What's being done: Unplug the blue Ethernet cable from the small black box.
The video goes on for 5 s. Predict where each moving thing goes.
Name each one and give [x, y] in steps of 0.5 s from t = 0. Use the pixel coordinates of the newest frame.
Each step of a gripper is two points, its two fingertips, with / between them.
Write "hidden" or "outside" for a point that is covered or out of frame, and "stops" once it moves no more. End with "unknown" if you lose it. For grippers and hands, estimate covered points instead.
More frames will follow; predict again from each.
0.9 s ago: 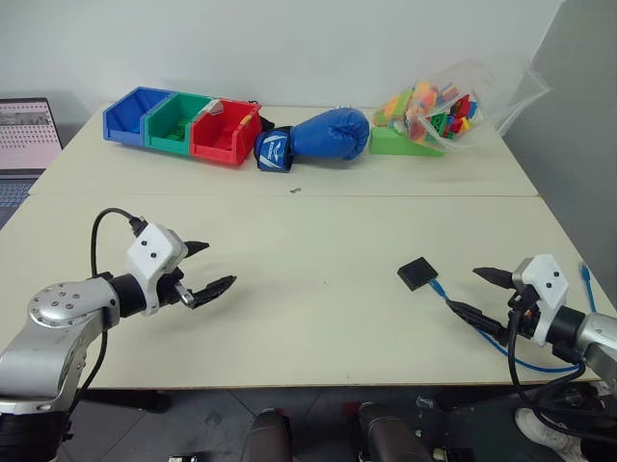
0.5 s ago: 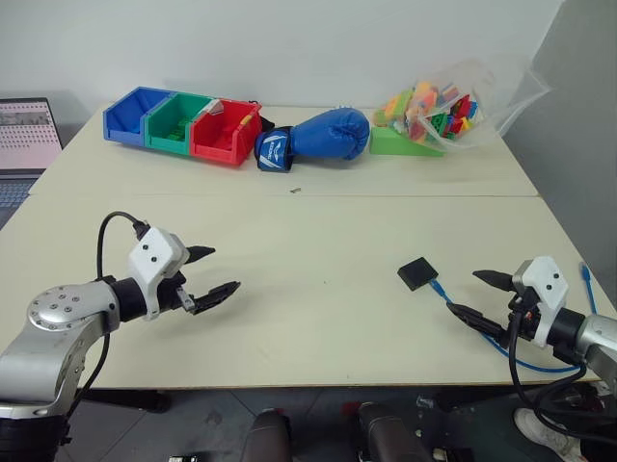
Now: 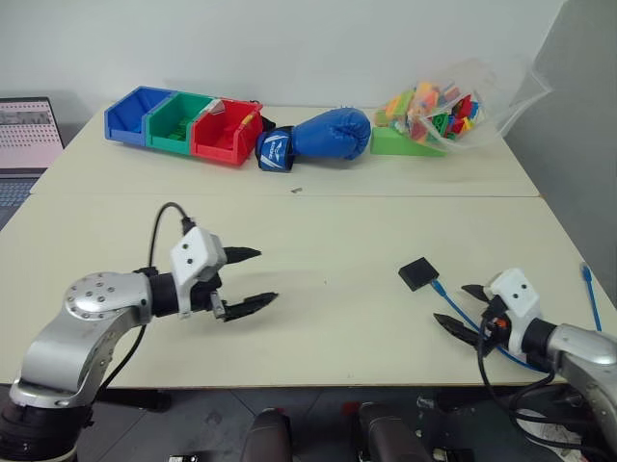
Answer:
small black box: [417, 273] [414, 273] [382, 266] [343, 259] [305, 260] [299, 265] [300, 269] [301, 281] [301, 296] stops
blue Ethernet cable: [525, 329] [522, 328] [500, 307] [474, 282] [445, 276] [439, 277] [439, 278] [437, 282] [437, 287] stops
left gripper: [261, 253]/[279, 294] [297, 271]/[306, 318] [300, 270]/[309, 311] [295, 266]/[306, 296] [303, 259]/[313, 283] [301, 264]/[308, 280] [303, 269]/[306, 279] [305, 281]/[308, 290] [307, 295]/[310, 306] stops
right gripper: [461, 287]/[433, 314] [446, 281]/[424, 296] [408, 265]/[395, 276] [364, 247]/[361, 255] [325, 244]/[325, 253] [317, 247]/[319, 256] [318, 251]/[320, 262] [322, 260]/[320, 277] [326, 270]/[319, 294] [325, 276]/[319, 301] [324, 281]/[320, 299]

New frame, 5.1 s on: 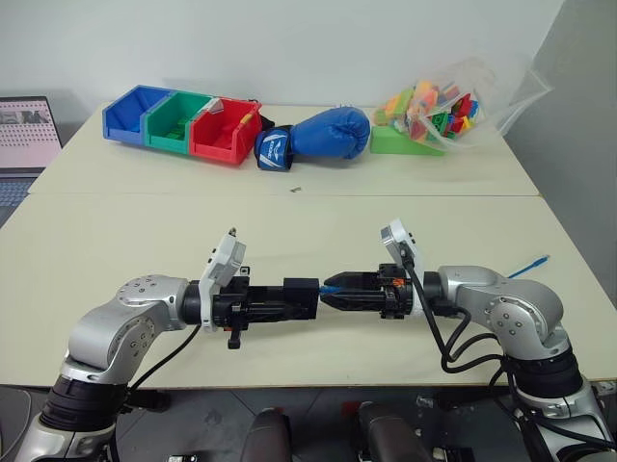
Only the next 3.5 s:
small black box: [301, 298] [293, 290] [283, 280] [275, 270] [243, 229] [216, 203] [208, 217] [206, 218]
blue Ethernet cable: [437, 288] [441, 281] [447, 273] [454, 265] stops
left gripper: [308, 296]/[310, 308] [299, 289]/[302, 300] [289, 279]/[292, 290] [281, 269]/[284, 280] [243, 226]/[252, 234] [211, 197]/[225, 204] [201, 213]/[225, 220] [192, 242]/[221, 248]
right gripper: [324, 282]/[320, 298] [340, 261]/[338, 270] [362, 233]/[361, 240] [383, 202]/[381, 207] [358, 204]/[347, 224] [336, 206]/[317, 237] [342, 216]/[323, 244] [354, 227]/[334, 254]

